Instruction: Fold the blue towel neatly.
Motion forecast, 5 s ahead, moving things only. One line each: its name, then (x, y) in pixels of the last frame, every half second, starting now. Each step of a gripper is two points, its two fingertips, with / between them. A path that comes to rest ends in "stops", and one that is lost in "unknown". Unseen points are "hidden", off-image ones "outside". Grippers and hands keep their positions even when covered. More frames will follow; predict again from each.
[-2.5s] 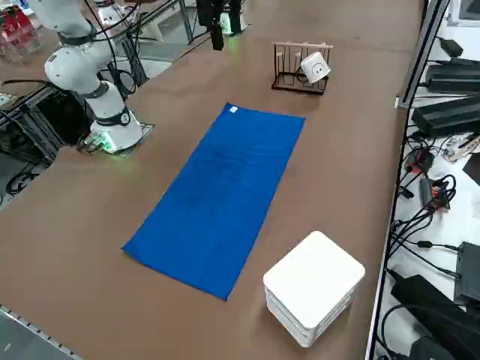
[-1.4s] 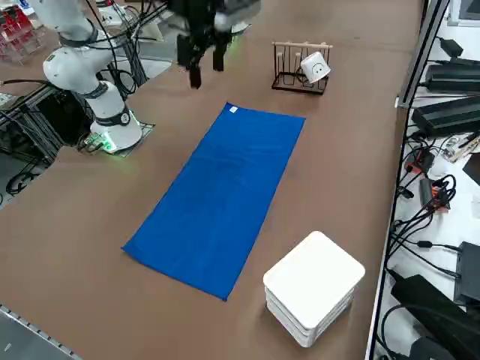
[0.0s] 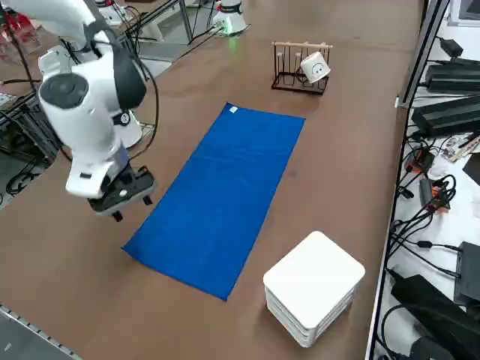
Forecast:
blue towel: (217, 198) (217, 198) (217, 198) (217, 198) (217, 198) (218, 198) (218, 198) (221, 196) (228, 186) (235, 177) (239, 167)
gripper: (117, 218)/(148, 203) (111, 239)/(140, 225) (108, 253)/(136, 238) (111, 261)/(138, 246) (114, 258)/(140, 244) (119, 256)/(137, 247) (131, 248)/(131, 248) (144, 223)/(144, 223) (181, 185)/(182, 185) (205, 156)/(205, 155) (223, 132)/(224, 132)

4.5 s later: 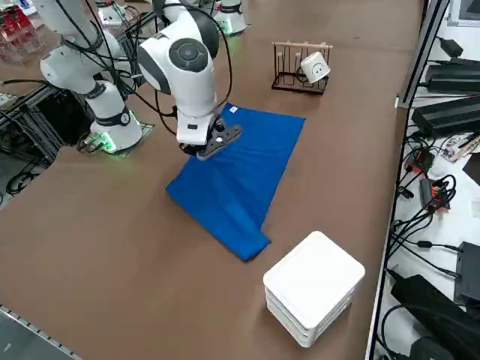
blue towel: (235, 177) (239, 167) (242, 160) (244, 152) (245, 144) stops
gripper: (205, 156)/(205, 155) (223, 132)/(224, 132) (231, 115)/(231, 114) (235, 99)/(236, 99) (234, 88)/(234, 87) (232, 83)/(232, 83) (230, 83)/(231, 82) (231, 85)/(231, 85) (229, 90)/(229, 90) (229, 93)/(230, 92) (230, 97)/(237, 86)

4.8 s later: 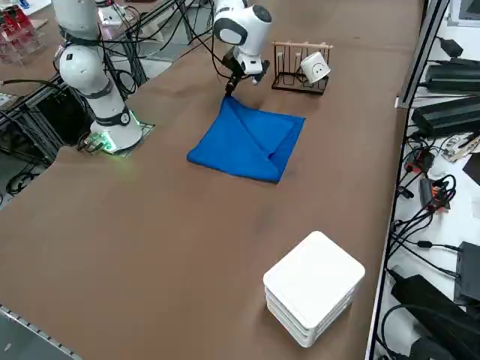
gripper: (228, 97)/(231, 91) (238, 94)/(246, 81) (262, 91)/(271, 77) (274, 103)/(286, 91) (281, 114)/(292, 107) (284, 121)/(296, 115) (284, 124)/(296, 118) (285, 126)/(297, 120) (286, 127)/(297, 121) (288, 126)/(296, 122) (290, 125)/(294, 123)

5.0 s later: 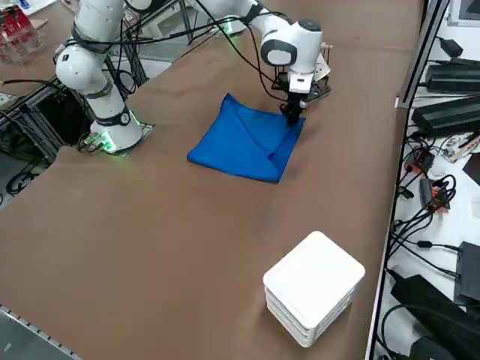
gripper: (290, 125)/(294, 123) (292, 124)/(293, 124) (297, 119)/(297, 119) (302, 112)/(302, 112) (301, 111)/(301, 110) (303, 109)/(304, 108) (305, 105)/(305, 105) (306, 103)/(306, 103) (306, 105)/(309, 102) (300, 104)/(312, 93) (300, 81)/(310, 70)

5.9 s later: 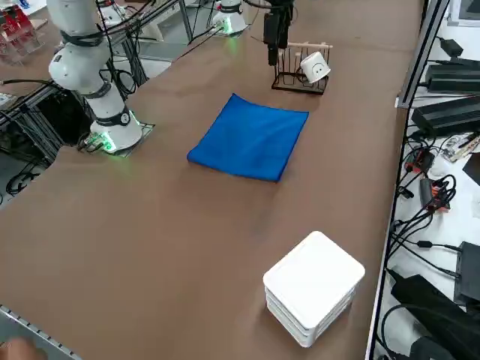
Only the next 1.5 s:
gripper: (273, 64)/(283, 49) (248, 46)/(263, 31) (220, 35)/(238, 21) (203, 35)/(223, 20)

